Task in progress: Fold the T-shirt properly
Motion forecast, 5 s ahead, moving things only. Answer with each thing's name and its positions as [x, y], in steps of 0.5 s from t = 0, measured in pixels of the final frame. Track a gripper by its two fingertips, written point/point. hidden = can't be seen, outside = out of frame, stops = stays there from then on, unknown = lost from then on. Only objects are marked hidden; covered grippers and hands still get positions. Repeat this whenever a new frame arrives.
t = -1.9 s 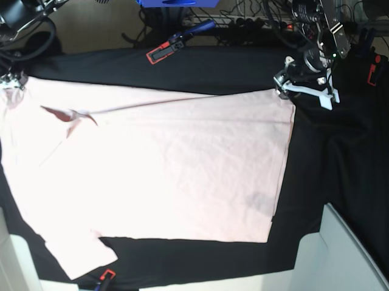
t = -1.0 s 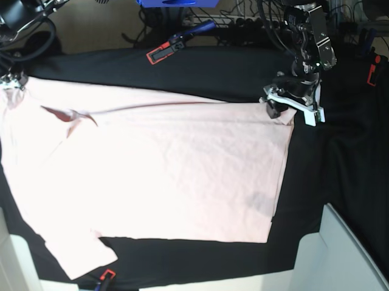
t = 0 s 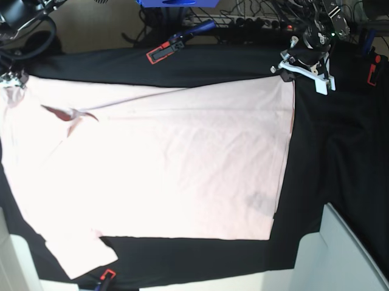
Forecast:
robot's left gripper: [284, 66]/[280, 68] [290, 55]/[286, 57] [294, 62]/[290, 63] [292, 83]/[288, 83] [303, 110]/[298, 109] [295, 76]/[290, 74] [288, 104]/[278, 102] [291, 116]/[270, 112] [318, 122]/[299, 112] [301, 139]/[288, 121] [288, 123]/[279, 103]
robot's right gripper: [24, 81]/[24, 81] [24, 76]/[24, 75] [24, 77]/[24, 77] [15, 89]/[5, 79] [61, 98]/[44, 103] [89, 87]/[73, 99] [104, 91]/[89, 104] [106, 87]/[90, 99] [105, 86]/[90, 99] [106, 86]/[90, 99] [106, 83]/[90, 96]

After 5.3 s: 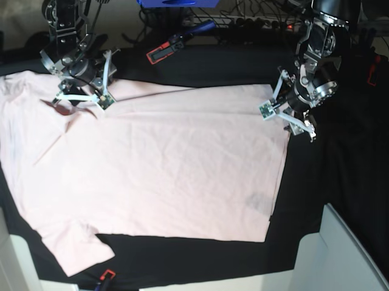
robot's left gripper: [290, 124]/[282, 104] [286, 130]/[283, 122] [289, 122]/[286, 114] [289, 123]/[286, 115] [288, 127]/[285, 119] [283, 120]/[282, 117] [284, 127]/[283, 125] [285, 134]/[284, 132] [288, 148]/[288, 146] [289, 140]/[288, 138] [304, 172]/[287, 150]
robot's right gripper: [106, 83]/[90, 96] [106, 84]/[90, 96] [106, 84]/[90, 96] [106, 84]/[90, 96] [106, 84]/[90, 96] [106, 84]/[90, 96] [106, 84]/[90, 96] [106, 84]/[90, 96] [106, 84]/[90, 96] [106, 84]/[90, 96] [104, 97]/[88, 109]

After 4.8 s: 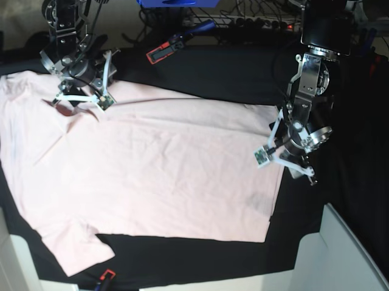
robot's left gripper: [295, 162]/[285, 142] [306, 143]/[289, 124] [293, 166]/[285, 160] [285, 161]/[277, 153] [287, 111]/[264, 99] [284, 98]/[263, 89] [277, 87]/[256, 78] [263, 85]/[243, 81] [280, 107]/[265, 112] [298, 93]/[287, 102] [290, 110]/[281, 120]
robot's right gripper: [106, 84]/[90, 97] [65, 145]/[47, 154] [44, 166]/[28, 173] [19, 154]/[4, 154] [19, 119]/[3, 113] [15, 90]/[6, 79] [22, 82]/[14, 71] [23, 86]/[14, 75] [22, 80]/[13, 69] stops

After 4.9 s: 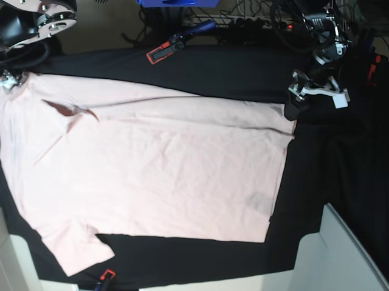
pale pink T-shirt: [140, 165] [140, 164] [141, 164] [147, 159] [155, 149] [159, 147] stops
robot's left gripper: [292, 106]/[283, 116] [280, 118]/[270, 128] [270, 118]/[269, 119] [277, 94]/[276, 94] [286, 69]/[286, 69] [293, 72]/[293, 72] [300, 67]/[289, 74] [334, 66]/[321, 73] [315, 119]/[294, 116] [308, 154]/[287, 149] [290, 184]/[271, 179]
robot's right gripper: [24, 81]/[14, 70] [24, 81]/[14, 70] [24, 81]/[14, 71] [24, 81]/[14, 71] [24, 81]/[14, 70] [24, 80]/[14, 70] [24, 80]/[14, 70] [20, 87]/[9, 78] [23, 127]/[7, 126] [35, 174]/[21, 174] [50, 206]/[30, 207]

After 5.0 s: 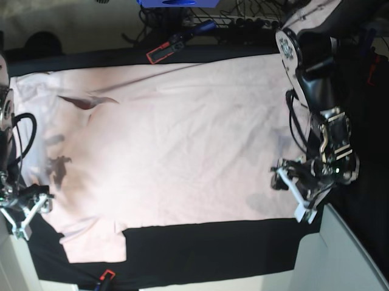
pale pink T-shirt: [159, 147] [159, 147] [159, 147] [159, 147] [159, 147] [159, 147] [159, 147] [159, 147] [153, 144] [148, 142] [148, 142]
robot's left gripper: [290, 184]/[271, 179] [281, 166]/[262, 165] [303, 184]/[284, 181] [302, 163]/[281, 158] [294, 168]/[274, 161] [295, 163]/[274, 155] [295, 161]/[275, 153] [295, 157]/[274, 149] [295, 157]/[274, 149] [295, 157]/[275, 150] [287, 176]/[268, 170]
robot's right gripper: [50, 206]/[30, 207] [66, 181]/[46, 183] [47, 186]/[28, 185] [17, 163]/[1, 158] [17, 113]/[3, 101] [23, 93]/[11, 79] [22, 89]/[18, 84] [17, 80]/[16, 79] [5, 68]/[4, 68] [3, 80]/outside [26, 150]/[10, 147]

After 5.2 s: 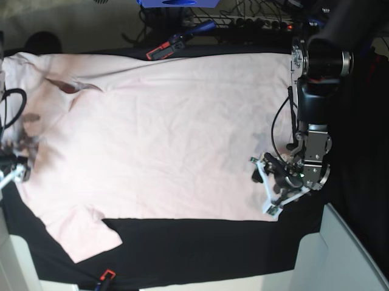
pale pink T-shirt: [148, 142] [149, 142] [149, 142] [149, 142] [149, 142] [149, 142] [149, 142] [150, 142] [156, 141] [168, 142] [168, 142]
robot's left gripper: [271, 181]/[254, 171] [278, 176]/[259, 171] [289, 188]/[271, 186] [287, 171]/[268, 169] [286, 170]/[268, 168] [280, 169]/[275, 168] [277, 168]/[276, 168] [283, 167]/[282, 167] [295, 168]/[294, 168] [307, 170]/[307, 170] [304, 170]/[303, 170]
robot's right gripper: [27, 176]/[12, 172] [42, 187]/[23, 184] [44, 185]/[24, 182] [47, 174]/[28, 171] [51, 167]/[32, 164] [39, 164]/[39, 164] [37, 166]/[37, 166] [46, 180]/[22, 177] [47, 179]/[23, 176] [51, 177]/[27, 174] [62, 189]/[37, 188]

